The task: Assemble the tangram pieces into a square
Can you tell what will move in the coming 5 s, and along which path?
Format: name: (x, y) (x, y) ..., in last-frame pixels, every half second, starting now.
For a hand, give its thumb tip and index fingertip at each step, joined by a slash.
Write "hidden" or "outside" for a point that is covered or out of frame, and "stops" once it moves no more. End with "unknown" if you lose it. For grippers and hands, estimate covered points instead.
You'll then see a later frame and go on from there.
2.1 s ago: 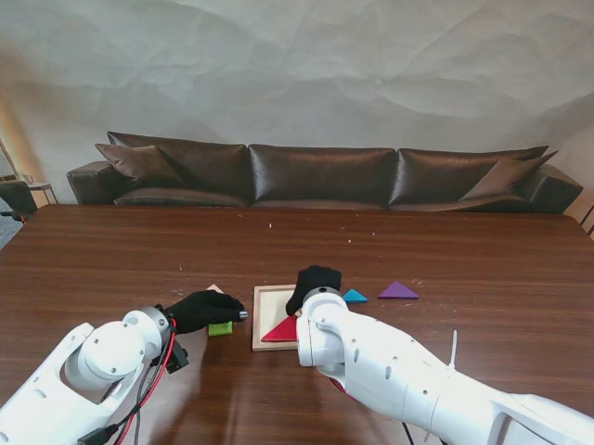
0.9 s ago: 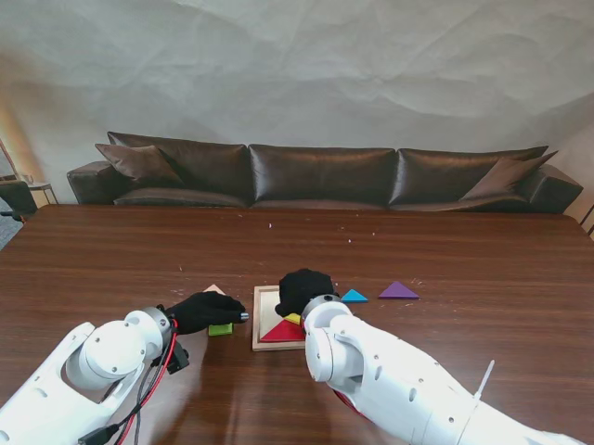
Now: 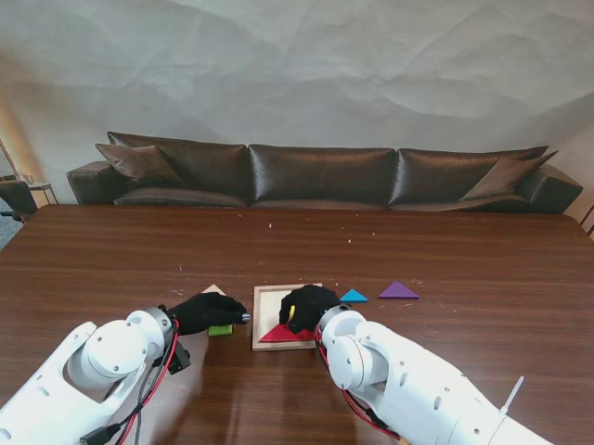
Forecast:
right hand: (294, 330)/(283, 321) (299, 328)/(288, 320) (303, 324)/(292, 315) (305, 319)/(297, 309) (313, 308)/(314, 296) (338, 308)/(343, 289) (362, 304)/(362, 282) (386, 299)/(382, 274) (396, 299)/(390, 276) stops

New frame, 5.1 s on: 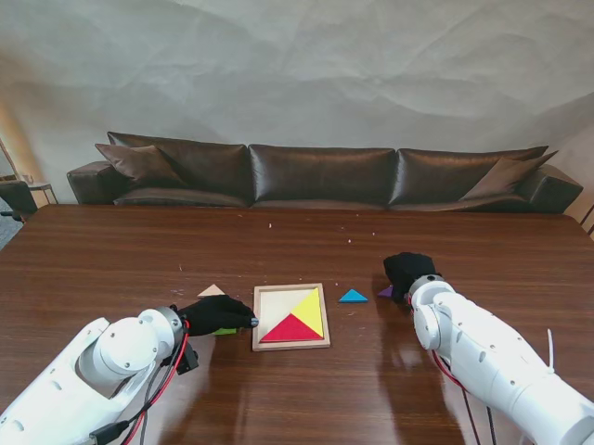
purple triangle: (396, 291) (396, 291) (401, 292) (403, 293) (404, 294) (405, 295) (407, 295) stops
right hand: (397, 299)/(390, 279) (399, 302)/(391, 281) (398, 302)/(393, 283) (403, 307)/(394, 285) (407, 310)/(403, 286) stops

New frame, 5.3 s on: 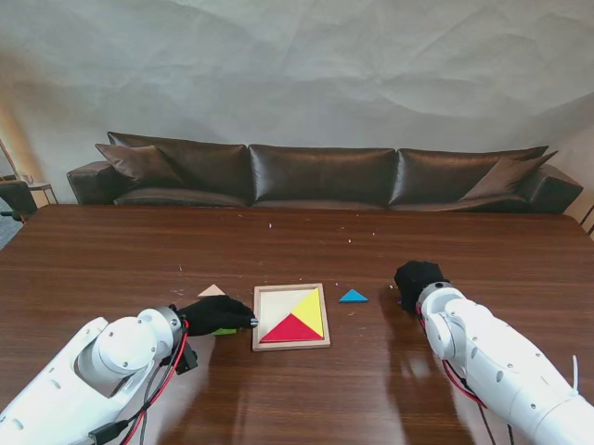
left hand: (256, 322)/(252, 314) (256, 322)/(252, 314) (256, 322)/(252, 314) (256, 322)/(252, 314) (255, 322)/(251, 314) (256, 322)/(252, 314) (256, 321)/(252, 314) (256, 321)/(252, 313) (256, 321)/(252, 313) (251, 319)/(247, 312) (242, 316)/(239, 308)
right hand: (408, 311)/(400, 285) (409, 311)/(398, 284) (410, 313)/(396, 285) (407, 313)/(390, 285) (407, 313)/(389, 285) (410, 316)/(393, 286) (412, 316)/(396, 286) (411, 314)/(394, 284) (404, 310)/(387, 281) (362, 305)/(343, 275) (316, 304)/(293, 274)

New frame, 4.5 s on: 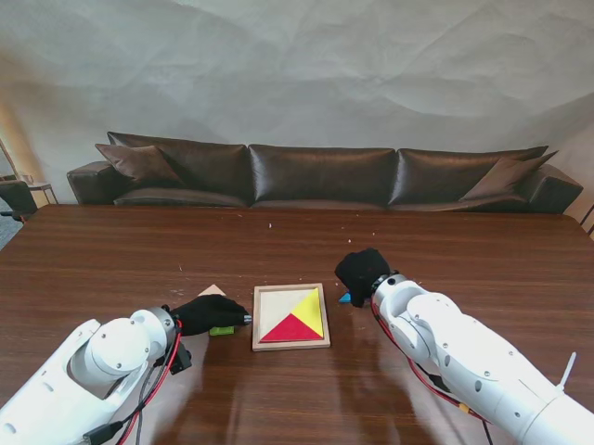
left hand: (251, 319)/(247, 311) (241, 315)/(238, 308) (235, 313)/(231, 306) (230, 311)/(225, 304) (226, 310)/(222, 303) (226, 310)/(221, 303) (228, 310)/(223, 304) (231, 312)/(226, 305) (237, 314)/(233, 307) (244, 315)/(241, 308) (246, 315)/(243, 308)
right hand: (357, 305)/(339, 274) (311, 304)/(288, 274) (298, 310)/(273, 283) (286, 316)/(258, 292) (279, 320)/(248, 299) (277, 322)/(245, 300) (278, 319)/(249, 297) (280, 314)/(252, 291) (282, 307)/(262, 286) (285, 308)/(272, 294) (287, 314)/(276, 309)

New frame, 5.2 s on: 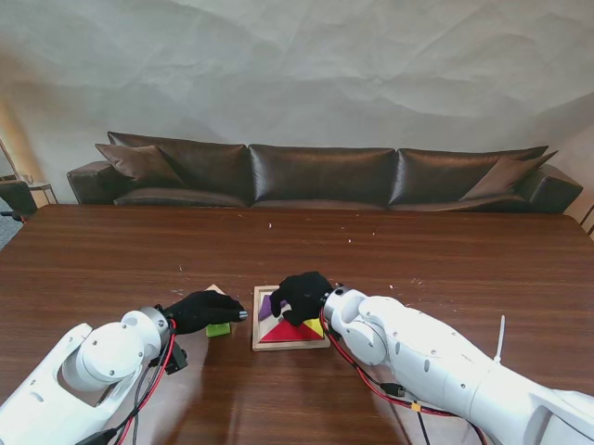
right hand: (287, 317)/(276, 314) (289, 316)/(276, 307) (290, 311)/(279, 302) (290, 306)/(283, 296) (290, 301)/(286, 291) (305, 304)/(305, 292) (320, 302)/(323, 289) (335, 304)/(337, 286) (351, 303)/(352, 279) (353, 301)/(353, 278) (354, 304)/(352, 283)

